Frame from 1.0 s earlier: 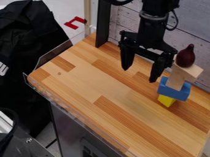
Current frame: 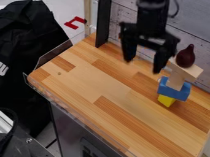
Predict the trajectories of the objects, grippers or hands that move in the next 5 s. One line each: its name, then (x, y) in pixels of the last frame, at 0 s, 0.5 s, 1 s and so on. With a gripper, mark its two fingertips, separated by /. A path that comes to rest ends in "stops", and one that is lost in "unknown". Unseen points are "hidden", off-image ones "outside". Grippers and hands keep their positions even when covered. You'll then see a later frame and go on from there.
dark red pear-shaped toy: (186, 57) (186, 57) (186, 57) (186, 57) (186, 56) (188, 57) (188, 57) (157, 43) (126, 28) (109, 31) (100, 45)
black robot gripper: (127, 62)/(156, 73) (155, 40)/(183, 54) (170, 39)/(197, 54) (171, 45)/(197, 61) (167, 59)/(192, 73) (171, 60)/(190, 71) (172, 61)/(190, 71) (144, 47)/(160, 55) (116, 33)/(131, 39) (99, 37)/(114, 41) (91, 51)/(105, 55)

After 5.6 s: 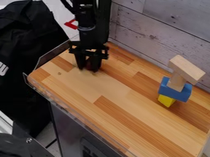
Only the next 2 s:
black robot gripper: (81, 69)/(95, 72) (86, 53)/(104, 58) (91, 37)/(113, 43) (102, 36)/(125, 45) (111, 43)/(134, 53)

